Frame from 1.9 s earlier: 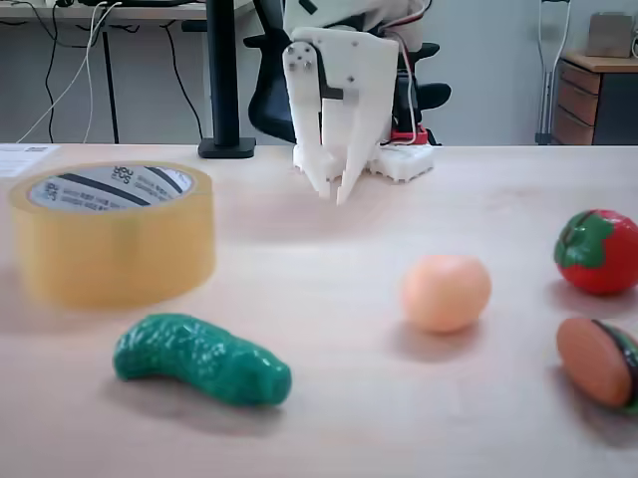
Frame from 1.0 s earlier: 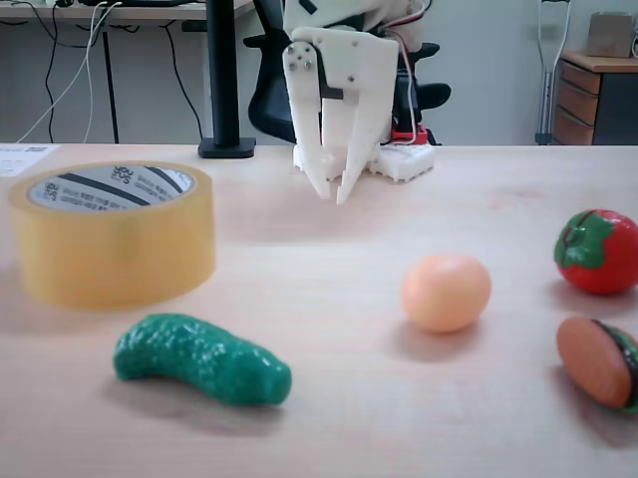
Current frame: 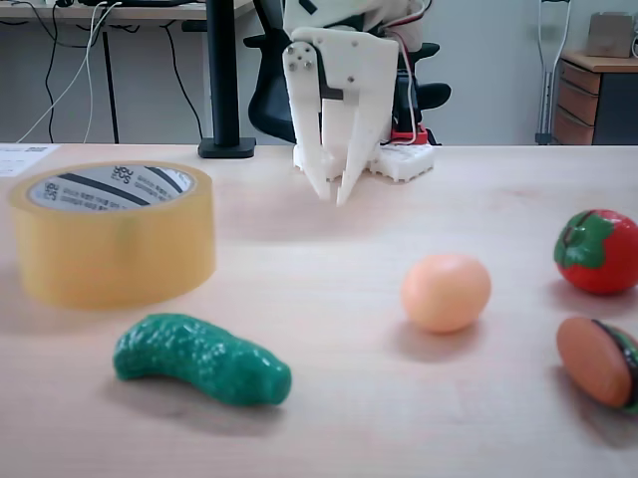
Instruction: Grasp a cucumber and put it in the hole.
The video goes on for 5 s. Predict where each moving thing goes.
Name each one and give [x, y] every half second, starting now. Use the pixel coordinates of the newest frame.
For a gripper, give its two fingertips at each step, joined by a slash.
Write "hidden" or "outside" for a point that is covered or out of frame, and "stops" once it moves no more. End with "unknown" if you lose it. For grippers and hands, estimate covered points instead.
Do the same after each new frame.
white robot gripper: [325, 199]/[340, 205] [283, 94]/[302, 100] outside outside [266, 110]/[275, 123] [290, 176]/[298, 185] [258, 273]/[289, 276] [206, 309]/[277, 298] [153, 344]/[265, 321] [155, 379]/[257, 338] [183, 390]/[255, 345]

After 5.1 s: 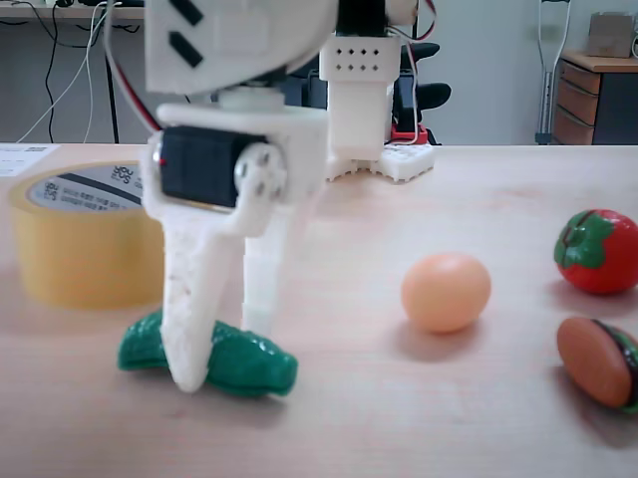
green toy cucumber: [208, 353] [224, 345] [219, 330] [171, 270] [90, 191] [39, 161] hidden hidden hidden [122, 225] [122, 225]
white robot gripper: [189, 390]/[255, 346] [206, 383]/[257, 346] [196, 367]/[250, 331] [140, 307]/[208, 286] [51, 227]/[128, 231] [0, 196]/[77, 201] outside outside outside [0, 58]/[129, 76] [48, 55]/[167, 71]

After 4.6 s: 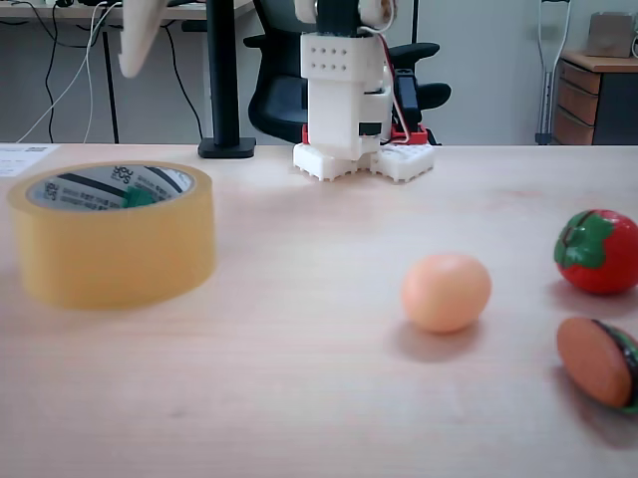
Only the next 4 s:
white robot gripper: [0, 58]/[129, 76] [59, 54]/[177, 70] [119, 50]/[226, 64] [178, 47]/[274, 59] [262, 102]/[314, 105] [309, 127]/[326, 133] [322, 165]/[333, 169] [323, 184]/[334, 189] [320, 196]/[334, 202]

